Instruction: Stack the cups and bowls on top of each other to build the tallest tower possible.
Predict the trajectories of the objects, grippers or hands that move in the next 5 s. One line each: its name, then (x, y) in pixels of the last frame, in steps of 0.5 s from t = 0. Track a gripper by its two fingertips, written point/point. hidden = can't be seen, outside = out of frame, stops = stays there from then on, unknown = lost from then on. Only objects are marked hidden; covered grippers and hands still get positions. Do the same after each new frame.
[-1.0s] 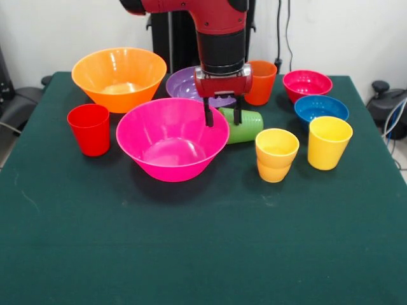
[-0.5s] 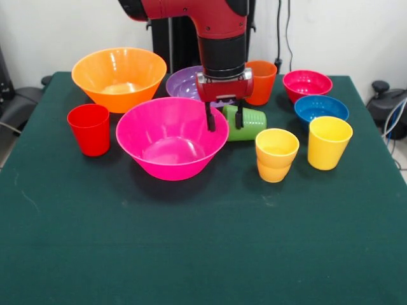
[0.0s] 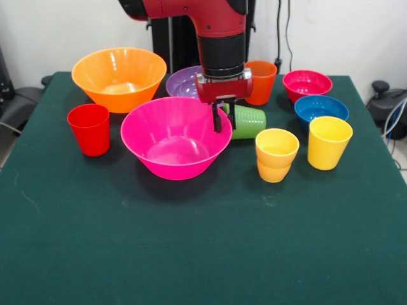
large pink bowl: (176, 138) (175, 137) (176, 136) (183, 135) (194, 135) (201, 134) (206, 129) (216, 117) (232, 114) (249, 103) (243, 80)
yellow-orange stepped cup: (277, 155) (277, 155) (277, 155) (277, 155) (277, 155) (277, 155) (277, 155) (277, 155) (279, 155) (286, 154) (278, 156)
gripper: (230, 131)/(225, 131) (229, 130)/(224, 130) (230, 126)/(225, 127) (236, 117)/(235, 117) (244, 112)/(244, 112) (246, 107)/(246, 107) (244, 100)/(244, 100) (250, 86)/(250, 86) (265, 79)/(265, 79) (281, 67)/(281, 67) (278, 42)/(278, 42)

